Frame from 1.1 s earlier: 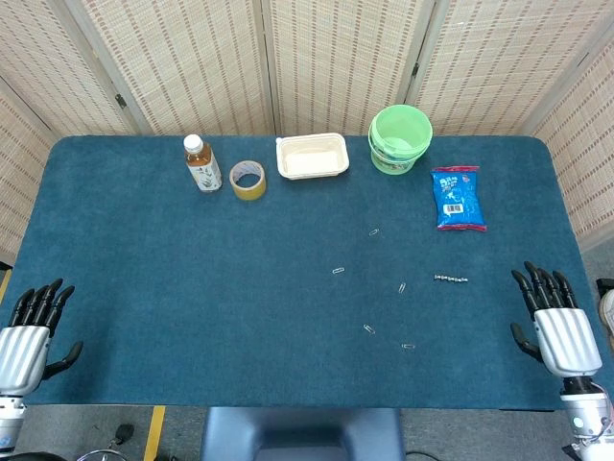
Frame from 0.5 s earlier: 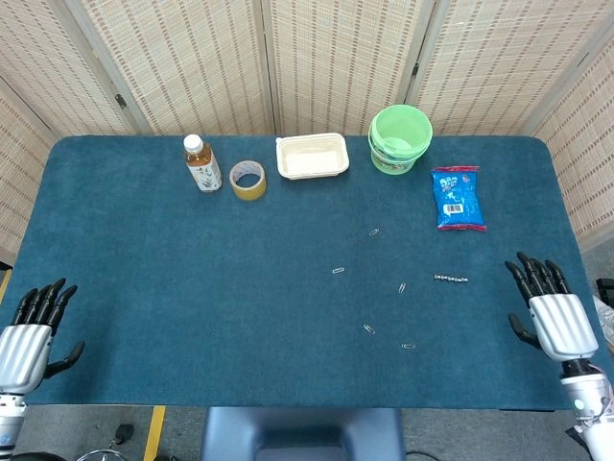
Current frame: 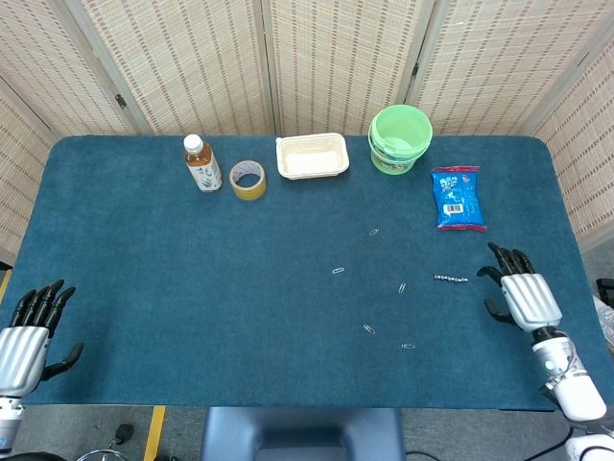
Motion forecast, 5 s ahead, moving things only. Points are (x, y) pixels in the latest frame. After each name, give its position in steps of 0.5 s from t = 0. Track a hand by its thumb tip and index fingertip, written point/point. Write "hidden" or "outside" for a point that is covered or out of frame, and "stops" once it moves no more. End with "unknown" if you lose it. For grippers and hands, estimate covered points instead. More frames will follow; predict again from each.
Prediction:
right robot hand: (486, 301)/(478, 275) (479, 296)/(473, 280) (476, 295)/(470, 277) (469, 292)/(464, 278) (468, 289)/(464, 278) (467, 286)/(464, 278) (464, 283)/(460, 273) stops

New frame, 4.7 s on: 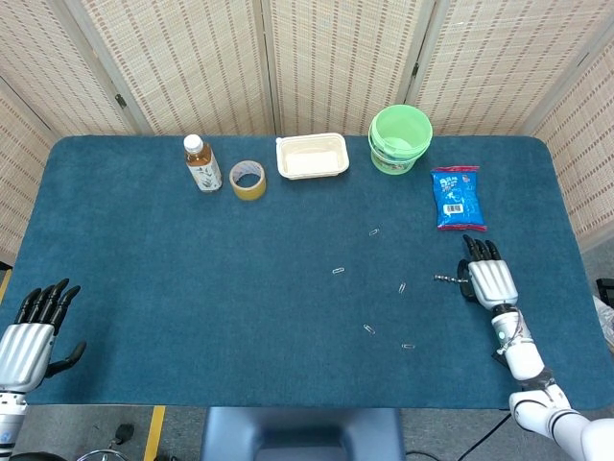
silver beaded magnetic rod: (451, 279) (451, 279) (451, 277) (452, 272) (449, 265) (439, 267) (416, 279) (413, 286) (428, 279) (465, 284) (471, 290)
metal paper clip: (402, 287) (402, 287) (402, 287) (402, 287) (402, 287) (402, 287) (402, 287) (402, 287) (414, 279) (450, 284) (456, 291)
left robot hand: (84, 343)/(80, 286) (84, 342)/(80, 286) (84, 342)/(81, 286) (85, 342)/(81, 286) (84, 342)/(81, 286) (83, 341)/(79, 285) (78, 338)/(70, 281) (76, 337)/(68, 281) (77, 337)/(69, 281) (80, 337)/(74, 282) (81, 338)/(75, 283)
right robot hand: (461, 283)/(460, 278) (462, 282)/(460, 276) (462, 281)/(460, 275) (461, 276)/(459, 270) (456, 270)/(454, 263) (446, 273)/(442, 265) (422, 284)/(419, 278) (419, 289)/(416, 282) (434, 283)/(431, 277) (470, 290)/(468, 283) (476, 296)/(475, 289)

